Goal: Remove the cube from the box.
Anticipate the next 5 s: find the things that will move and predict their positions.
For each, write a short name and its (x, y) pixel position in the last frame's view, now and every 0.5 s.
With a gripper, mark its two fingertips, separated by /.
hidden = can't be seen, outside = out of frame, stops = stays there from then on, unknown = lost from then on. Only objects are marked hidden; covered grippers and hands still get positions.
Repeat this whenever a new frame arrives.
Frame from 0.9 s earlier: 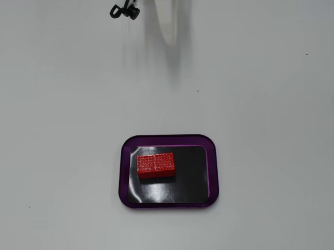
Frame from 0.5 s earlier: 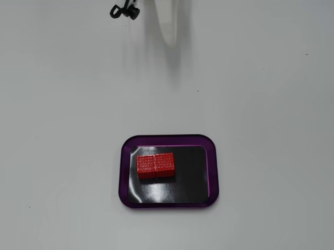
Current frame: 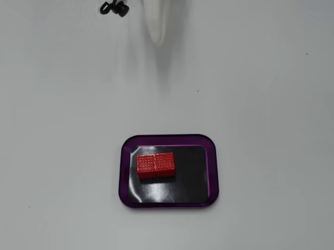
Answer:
red block: (156, 166) (156, 166) (156, 166) (156, 166) (157, 164) (160, 160) (153, 162) (158, 110) (175, 95) stops
white robot gripper: (156, 43)/(159, 45) (102, 27)/(111, 31) (123, 85)/(129, 75) (144, 143)/(147, 119) (157, 186)/(159, 153) (142, 174)/(147, 152) (131, 177)/(139, 156) (135, 122)/(142, 106) (161, 106)/(164, 91) (162, 107)/(165, 90) outside

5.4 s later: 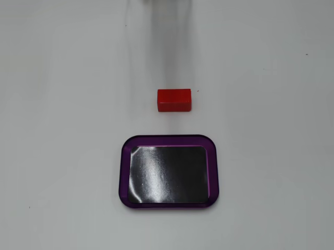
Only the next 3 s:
white robot gripper: outside (156, 37)/(163, 45) (162, 45)/(164, 46) stops

